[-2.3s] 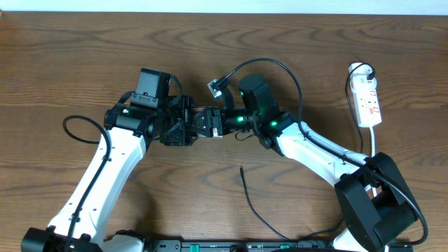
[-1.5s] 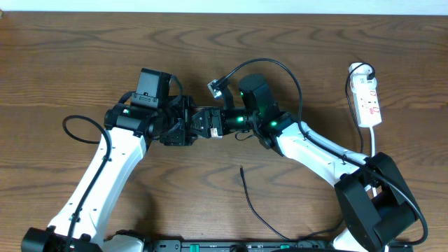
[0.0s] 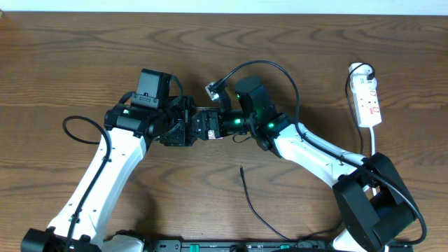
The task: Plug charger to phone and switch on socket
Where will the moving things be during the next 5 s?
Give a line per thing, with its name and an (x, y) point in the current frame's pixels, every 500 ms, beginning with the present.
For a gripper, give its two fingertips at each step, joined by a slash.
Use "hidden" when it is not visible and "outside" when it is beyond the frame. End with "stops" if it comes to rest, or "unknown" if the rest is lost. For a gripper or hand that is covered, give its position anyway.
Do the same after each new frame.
Galaxy smartphone: (195, 123) (195, 123) (191, 122) (192, 121) (193, 121) (193, 122) (193, 122) (193, 122) (200, 113) (210, 99) (221, 85)
robot's left gripper: (195, 134)/(195, 108) (195, 134)/(195, 108) (192, 133)/(192, 107) (192, 133)/(192, 106) (195, 133)/(195, 106) (195, 133)/(196, 107) (195, 133)/(196, 107) (195, 133)/(195, 106) (195, 133)/(198, 100) (177, 120)/(185, 89) (173, 102)/(181, 73)
robot's right gripper: (182, 128)/(198, 126) (181, 128)/(198, 126) (187, 123)/(203, 122) (190, 123)/(201, 123) (193, 123)/(199, 123) (194, 123)/(197, 123) (196, 123)/(197, 123) (196, 123)/(197, 123) (206, 115)/(206, 115) (229, 99)/(229, 99) (231, 87)/(231, 88)

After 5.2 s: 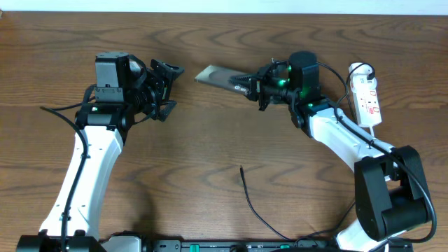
Galaxy smartphone: (225, 80) (214, 81) (203, 82) (197, 84) (194, 87) (192, 90) (191, 91) (192, 92) (194, 93) (182, 93) (157, 101)
robot's left gripper: (175, 98)/(182, 69) (187, 94)/(186, 67) (187, 92)/(186, 65) (182, 91)/(180, 64) (180, 91)/(178, 65) (180, 85)/(179, 71) (180, 81)/(180, 77) (180, 79)/(180, 77) (180, 80)/(180, 78) (167, 80)/(167, 79) (139, 81)/(139, 80)
robot's right gripper: (231, 79)/(231, 80) (232, 69)/(232, 69) (211, 81)/(212, 81) (199, 90)/(199, 90) (195, 93)/(195, 93) (195, 92)/(195, 93) (195, 92)/(195, 92) (195, 92)/(195, 92) (193, 81)/(197, 103) (192, 78)/(198, 105) (199, 79)/(209, 98)

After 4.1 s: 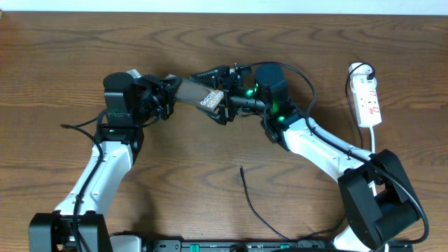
Galaxy smartphone: (195, 93) (178, 93) (151, 104) (155, 116) (155, 117) stops
robot's left gripper: (180, 80)/(180, 79) (158, 80)/(157, 78) (143, 83)/(143, 82) (152, 92)/(152, 92) (153, 93)/(153, 93) (154, 97)/(154, 97) stops
robot's right gripper: (192, 78)/(197, 105) (194, 77)/(200, 103) (199, 82)/(209, 99) (211, 93)/(239, 103) (222, 142)/(256, 143) (227, 173)/(260, 173) (230, 187)/(261, 188) (232, 182)/(256, 181) (234, 178)/(249, 176) (237, 180)/(248, 179) (240, 181)/(246, 180)

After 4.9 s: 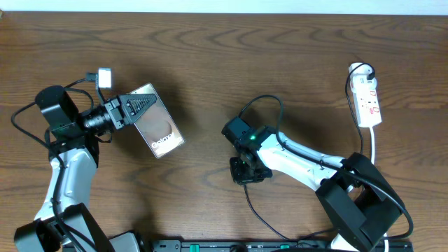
black charger cable: (287, 238) (287, 238) (287, 238) (287, 236) (288, 228) (287, 226) (293, 237) (295, 241) stops
robot's right gripper: (240, 181)/(246, 180) (240, 180)/(245, 180) (242, 180)/(243, 180) (242, 180)/(242, 180) (212, 178)/(212, 178) (203, 178)/(203, 178) (249, 188)/(249, 188) (257, 187)/(265, 188) (254, 185)/(267, 187) (253, 182)/(262, 184) (253, 179)/(258, 180)

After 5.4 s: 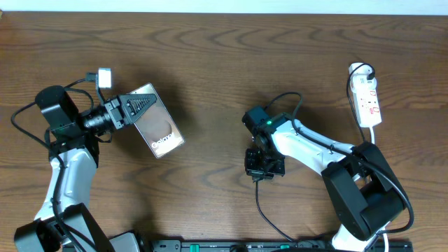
Galaxy smartphone: (157, 120) (157, 120) (157, 120) (157, 121) (164, 123) (169, 124) stops
black charger cable: (296, 241) (295, 240) (289, 229) (285, 220) (283, 217) (281, 217) (279, 217) (278, 215) stops
robot's left gripper: (154, 97)/(155, 97) (154, 97)/(155, 97) (154, 97)/(155, 97) (155, 97)/(155, 98) (167, 100)/(167, 100) (172, 101)/(172, 102) stops
robot's right gripper: (255, 179)/(256, 179) (252, 179)/(252, 179) (214, 178)/(214, 178) (202, 169)/(202, 169) (198, 164)/(198, 164) (195, 171)/(195, 171) (190, 174)/(190, 174) (188, 171)/(188, 171) stops

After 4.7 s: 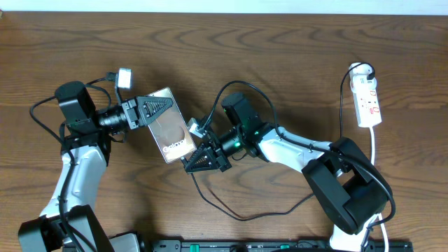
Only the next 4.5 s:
Galaxy smartphone: (169, 125) (168, 125) (168, 124) (168, 124) (166, 120) (166, 117) (166, 115) (165, 110) stops
robot's left gripper: (171, 102)/(172, 102) (171, 102)/(172, 102) (171, 102)/(172, 102) (171, 101)/(171, 101) (169, 98)/(169, 98) (170, 95)/(171, 95) (170, 92)/(170, 93) stops
robot's right gripper: (186, 169)/(186, 169) (187, 169)/(187, 169) (187, 168)/(187, 168) (186, 165)/(186, 165) (182, 160)/(182, 160) (181, 156)/(181, 156) (182, 152)/(182, 152) (182, 147)/(182, 147) stops

